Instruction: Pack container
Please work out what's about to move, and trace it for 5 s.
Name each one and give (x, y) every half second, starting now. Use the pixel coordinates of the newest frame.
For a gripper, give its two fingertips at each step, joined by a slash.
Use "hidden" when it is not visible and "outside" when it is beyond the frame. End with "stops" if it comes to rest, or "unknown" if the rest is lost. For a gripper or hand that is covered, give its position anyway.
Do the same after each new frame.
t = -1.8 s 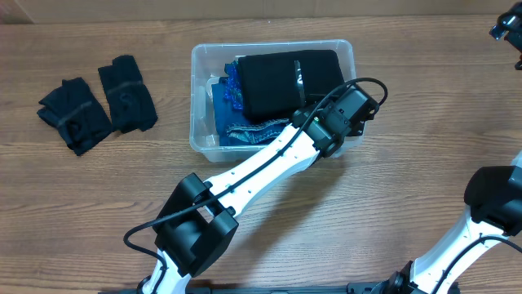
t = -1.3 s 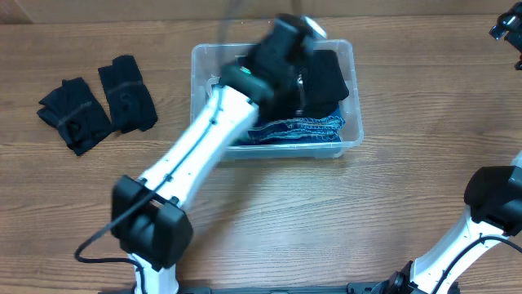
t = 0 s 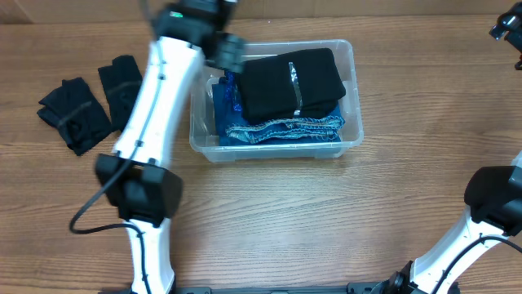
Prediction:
narrow black cloth bundle: (128, 94) (128, 94) (128, 94) (129, 96) (131, 98) (128, 84) (172, 59) (219, 55) (223, 82) (220, 101) (222, 106)
robot's left gripper: (192, 48)/(234, 55) (97, 103)/(131, 85) (112, 105)/(144, 90) (128, 97)/(152, 89) (140, 103)/(141, 102) (130, 88)/(131, 88) (158, 41)/(159, 41) (222, 49)/(223, 49) (227, 77)/(227, 77) (206, 98)/(231, 99) (232, 100)/(233, 100)

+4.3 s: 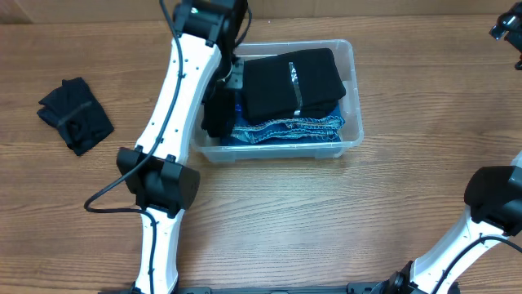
narrow black cloth bundle: (221, 98) (219, 105) (224, 108) (225, 108) (221, 106) stops
wide black cloth bundle: (76, 115) (76, 115) (76, 115) (76, 115) (76, 115) (76, 115) (76, 115) (76, 115) (76, 115) (78, 115) (86, 113)
robot's left gripper: (222, 91)/(223, 91) (218, 89)/(231, 90) (250, 122)/(250, 122) (246, 112)/(246, 112) (226, 100)/(226, 100) (229, 121)/(229, 121) (229, 105)/(232, 105) (141, 78)/(184, 70) (60, 115)/(96, 92) (76, 139)/(103, 117) (93, 124)/(96, 121)

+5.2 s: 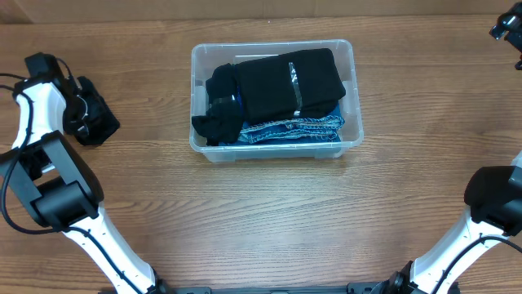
wide black cloth bundle: (91, 112) (100, 96) (165, 56) (216, 73) (224, 85) (223, 92) (221, 98) stops
robot's left gripper: (100, 120)/(102, 119) (103, 105)/(104, 104) (157, 44)/(159, 44) (229, 63)/(230, 64) (219, 94)/(222, 95) (212, 68)/(237, 76) (228, 76)/(228, 76) (221, 98)/(221, 98) (184, 64)/(227, 71) (216, 59)/(259, 56) (172, 19)/(225, 34)

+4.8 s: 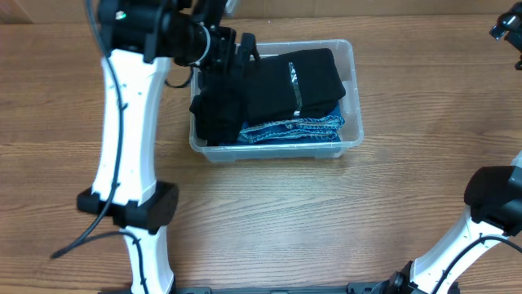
robot's left gripper: (215, 51)/(258, 56) outside/(215, 13) (165, 90)/(216, 115) (141, 154)/(188, 160) (129, 178)/(170, 170) (130, 181)/(172, 174) stops
robot's right gripper: (496, 30)/outside (496, 30)/outside (496, 30)/outside (496, 30)/outside (496, 30)/outside (496, 30)/outside (496, 30)/outside (441, 0)/(486, 21) (451, 10)/(516, 13) (388, 132)/(443, 114) (377, 162)/(421, 155)

